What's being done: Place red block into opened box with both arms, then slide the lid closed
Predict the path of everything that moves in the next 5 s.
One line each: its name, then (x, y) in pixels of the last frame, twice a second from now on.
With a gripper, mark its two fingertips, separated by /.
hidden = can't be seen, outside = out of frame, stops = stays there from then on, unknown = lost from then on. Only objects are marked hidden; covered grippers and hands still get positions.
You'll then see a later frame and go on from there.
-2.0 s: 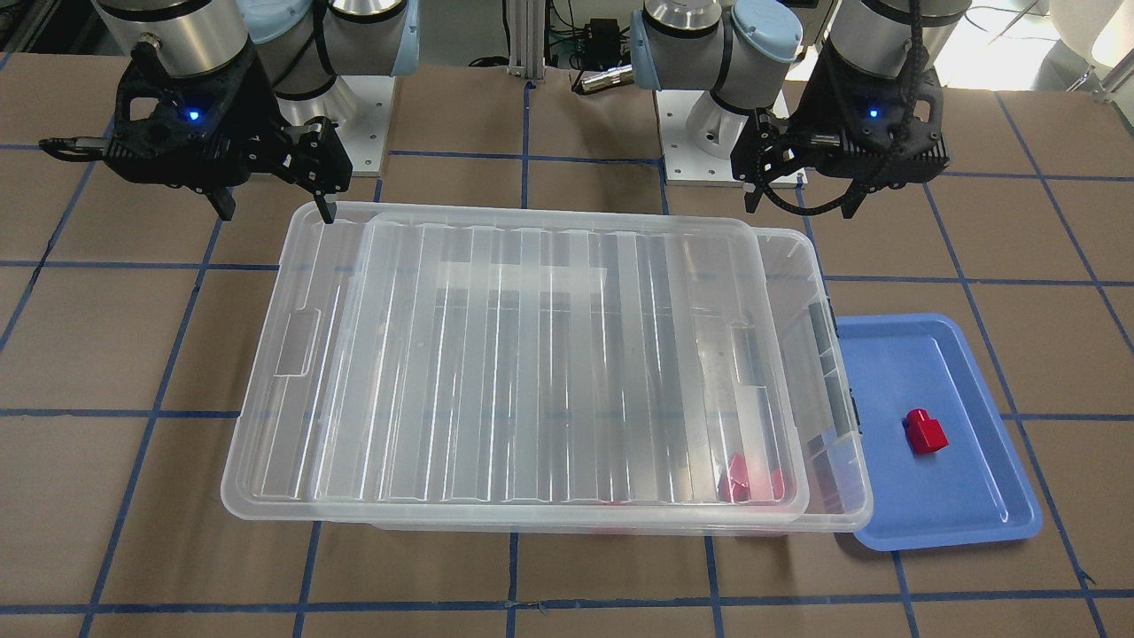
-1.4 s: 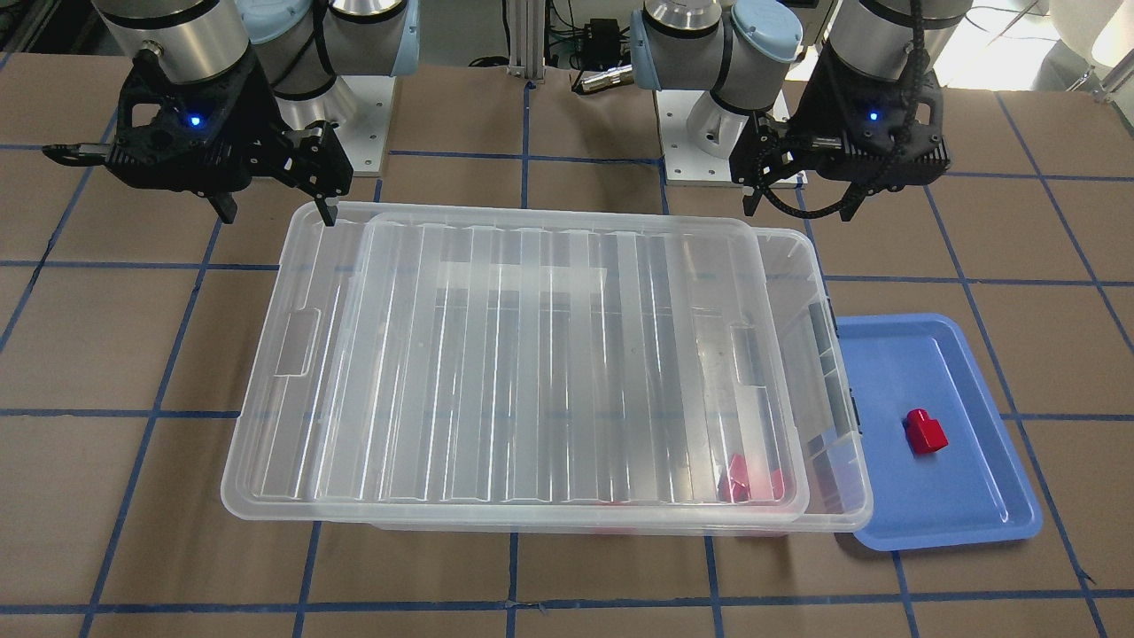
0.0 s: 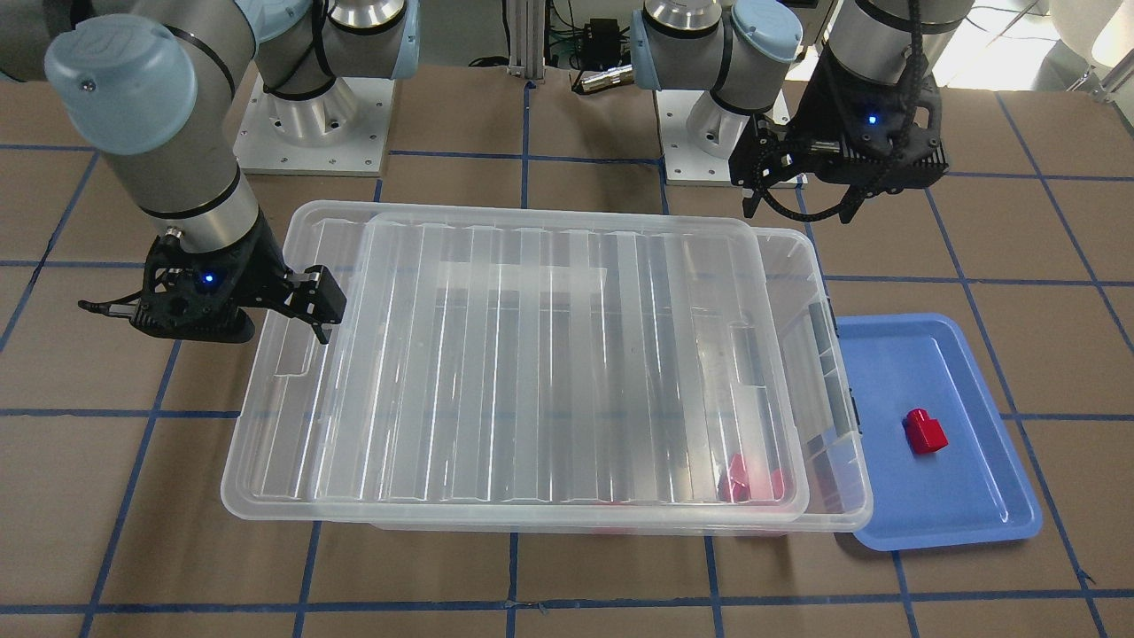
clear plastic lid: (519, 356) (515, 356) (507, 356) (444, 355) (412, 353) (402, 353) stops
red block: (923, 431) (923, 431) (923, 431) (923, 431) (923, 431) (923, 431) (923, 431) (929, 432) (940, 435) (952, 438) (940, 421)
robot's left gripper: (836, 219)/(749, 213) (837, 217)/(750, 211) (837, 216)/(750, 211) (837, 216)/(750, 211) (839, 218)/(752, 213) (935, 259)/(853, 260) (989, 348)/(922, 346) (963, 401)/(904, 400) (955, 420)/(901, 421) (939, 433)/(915, 433) (969, 424)/(945, 423)
robot's right gripper: (324, 333)/(242, 328) (291, 342)/(212, 332) (266, 342)/(187, 332) (200, 342)/(120, 331) (171, 339)/(93, 324) (156, 337)/(78, 320) (153, 336)/(75, 319) (167, 319)/(85, 305) (276, 250)/(186, 240) (305, 222)/(216, 210) (306, 220)/(217, 209)

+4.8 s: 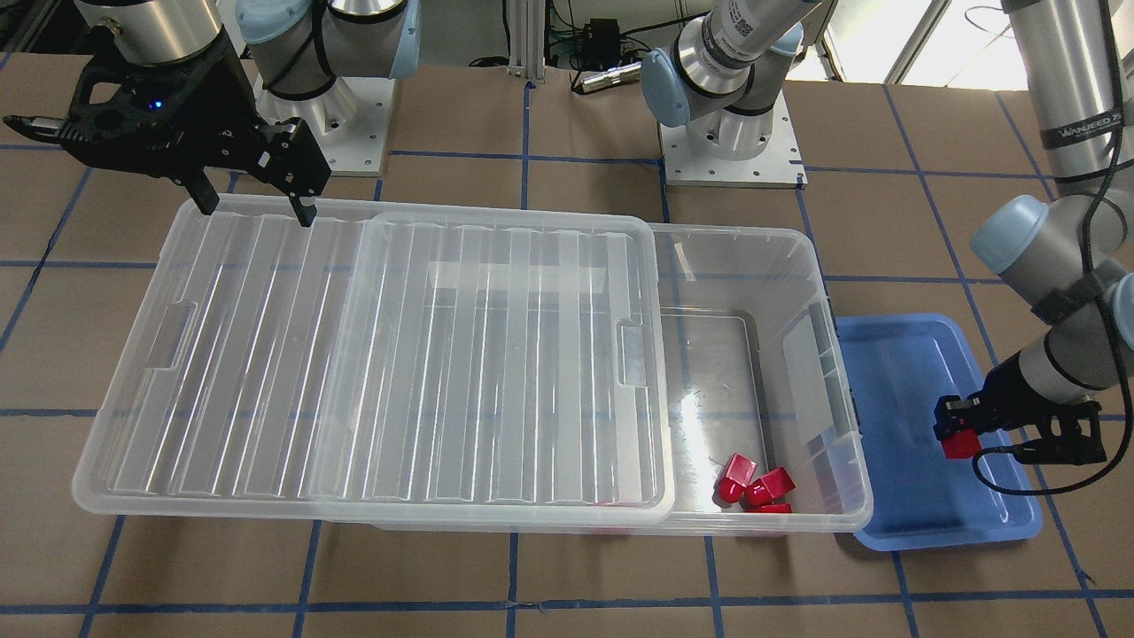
red block: (959, 440) (918, 398) (872, 359) (780, 353) (742, 359) (725, 369) (715, 376) stops
robot's left gripper: (955, 435)/(933, 435) (976, 391)/(949, 389) (865, 353)/(835, 350) (768, 342)/(742, 340) (737, 352)/(712, 352) (725, 365)/(701, 365) (719, 371)/(696, 371) (770, 369)/(715, 369) (805, 278)/(733, 274) (793, 239)/(704, 227) (848, 228)/(758, 217)
robot's right gripper: (306, 221)/(217, 209) (306, 220)/(217, 209) (306, 221)/(216, 210) (305, 221)/(215, 210) (304, 221)/(214, 209) (292, 220)/(202, 207) (221, 225)/(124, 215) (87, 243)/outside (69, 291)/outside (110, 308)/(30, 305) (142, 316)/(63, 311)

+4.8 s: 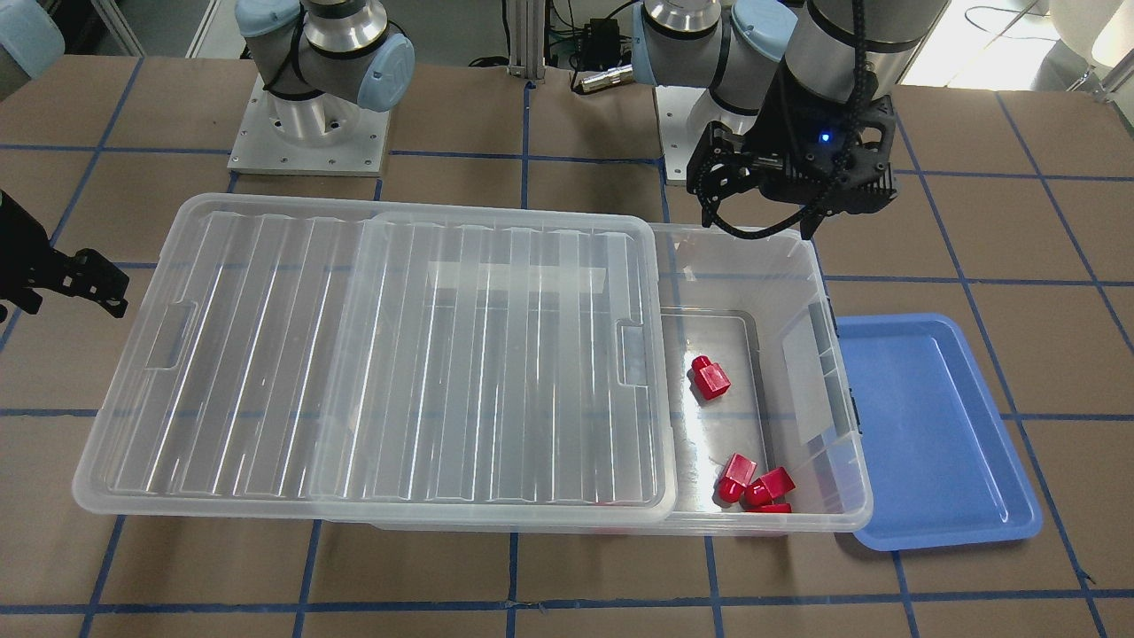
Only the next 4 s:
clear plastic lid: (397, 353) (432, 354) (468, 355) (508, 356) (547, 357) (572, 358) stops
robot's left gripper: (815, 230)/(725, 219) (857, 226)/(768, 215) (850, 225)/(763, 215) (849, 220)/(762, 209) (848, 220)/(762, 214) (847, 220)/(762, 215) (846, 222)/(761, 217) (841, 230)/(754, 224) (840, 231)/(753, 226)
robot's right gripper: (126, 312)/(47, 308) (165, 320)/(86, 315) (245, 330)/(168, 322) (295, 339)/(220, 328) (302, 341)/(228, 332) (269, 302)/(182, 291) (326, 232)/(235, 220) (332, 224)/(241, 213) (332, 223)/(241, 212)

